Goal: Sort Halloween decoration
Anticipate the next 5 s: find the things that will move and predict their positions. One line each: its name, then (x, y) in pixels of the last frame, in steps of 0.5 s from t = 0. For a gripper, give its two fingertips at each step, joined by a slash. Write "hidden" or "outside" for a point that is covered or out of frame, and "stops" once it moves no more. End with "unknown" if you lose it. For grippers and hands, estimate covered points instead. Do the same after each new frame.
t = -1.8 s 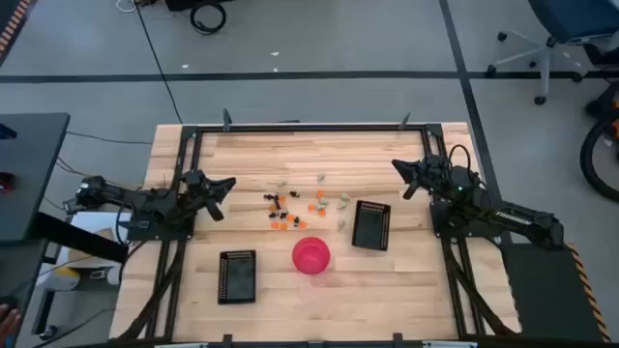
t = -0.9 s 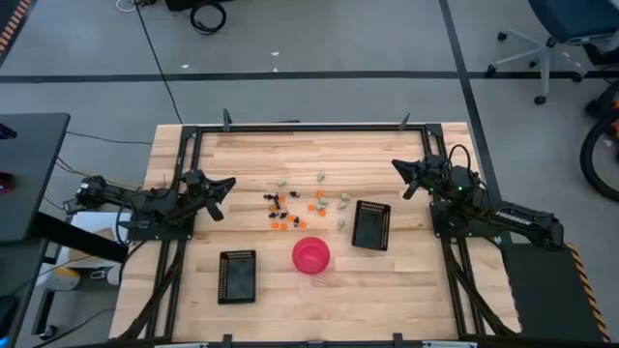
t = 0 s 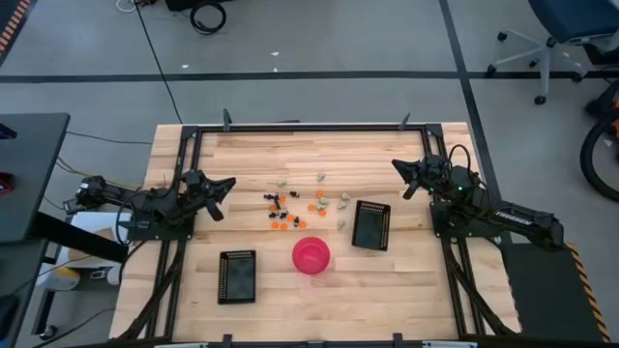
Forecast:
robot's left gripper: (236, 181)/(236, 182) (228, 168)/(229, 168) (223, 162)/(223, 162) (222, 161)/(222, 161) (210, 151)/(210, 151) (207, 141)/(207, 141) (225, 145)/(226, 146) (239, 150)/(244, 155) (247, 154)/(253, 160) stops
robot's right gripper: (392, 161)/(392, 161) (392, 161)/(392, 161) (396, 155)/(396, 155) (405, 145)/(405, 145) (405, 142)/(405, 142) (388, 128)/(388, 128) (345, 136)/(345, 136) (325, 148)/(327, 145) (326, 174)/(331, 165) (338, 200)/(341, 190) (347, 198)/(351, 190)

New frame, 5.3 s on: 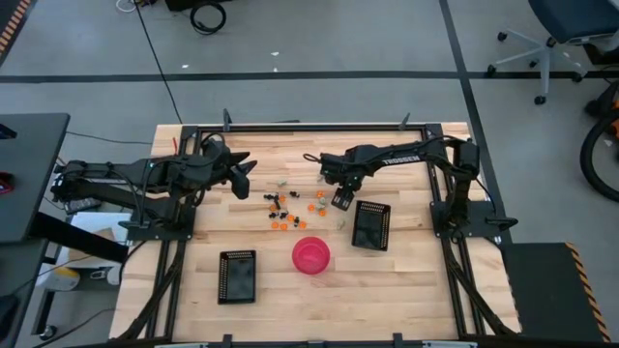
robot's right gripper: (344, 196)/(348, 188) (344, 198)/(348, 190) (346, 201)/(349, 195) (345, 199)/(346, 197) (341, 203)/(342, 201) (359, 217)/(359, 214) (367, 224)/(368, 219) (348, 226)/(347, 217) (335, 230)/(334, 217) (342, 231)/(339, 220) (342, 229)/(340, 221)

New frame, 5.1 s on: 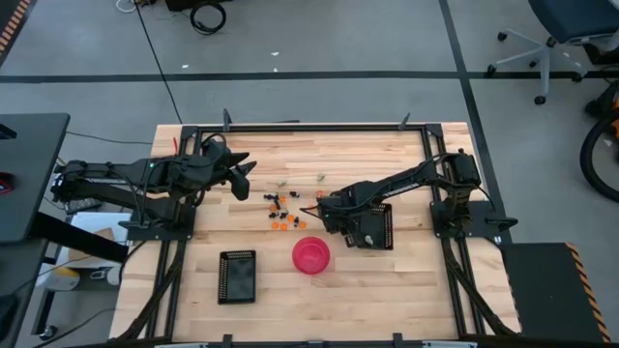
pale green ghost figurine: hidden hidden (342, 208) (342, 208) (342, 208) hidden hidden hidden hidden hidden (374, 224)
robot's right gripper: (342, 228)/(340, 221) (339, 224)/(338, 220) (361, 222)/(361, 217) (374, 236)/(375, 227) (345, 214)/(345, 204) (340, 212)/(339, 199) (342, 211)/(341, 204) (339, 204)/(339, 201) (361, 213)/(361, 210) (366, 219)/(367, 212) (324, 196)/(325, 187)

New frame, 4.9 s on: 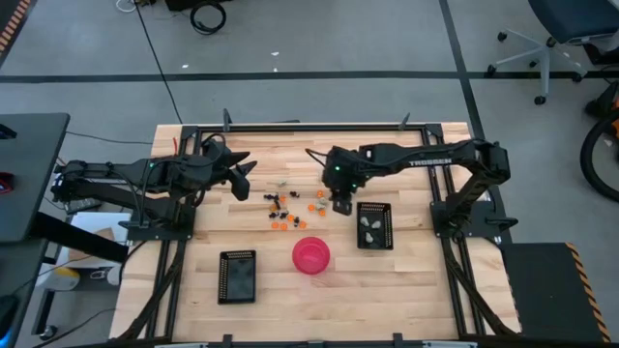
pale green ghost figurine: (320, 177) hidden hidden hidden hidden hidden hidden (364, 240) stops
robot's right gripper: (329, 200)/(330, 192) (317, 180)/(322, 170) (317, 179)/(322, 170) (321, 184)/(325, 177) (325, 187)/(325, 183) (345, 201)/(345, 198) (370, 224)/(370, 219) (346, 212)/(347, 203) (325, 205)/(327, 193) (324, 207)/(325, 197) (325, 205)/(325, 201)

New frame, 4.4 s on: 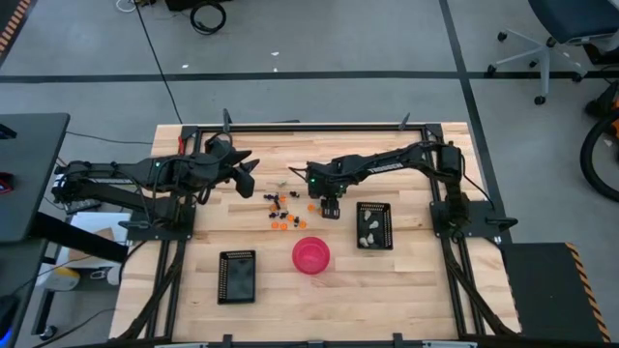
robot's right gripper: (324, 206)/(325, 196) (324, 205)/(324, 200) (333, 203)/(333, 200) (365, 212)/(365, 207) (368, 217)/(369, 209) (325, 205)/(326, 194) (320, 217)/(323, 206) (314, 209)/(318, 198) (317, 213)/(320, 204) stops

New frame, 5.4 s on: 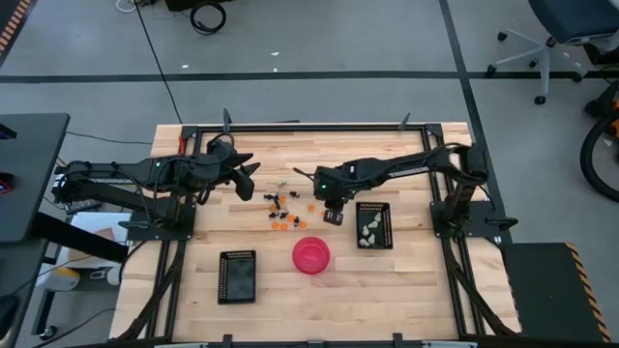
robot's left gripper: (254, 156)/(260, 163) (254, 156)/(260, 163) (254, 155)/(260, 163) (256, 152)/(262, 160) (260, 144)/(266, 151) (260, 145)/(266, 153) (260, 147)/(266, 154) (257, 153)/(263, 159) stops
robot's right gripper: (326, 206)/(328, 201) (341, 199)/(343, 195) (372, 221)/(374, 217) (373, 231)/(376, 224) (357, 215)/(360, 207) (344, 201)/(347, 193) (315, 208)/(317, 199) (311, 212)/(311, 202) (310, 216)/(309, 207) (311, 214)/(311, 210) (314, 226)/(314, 221)

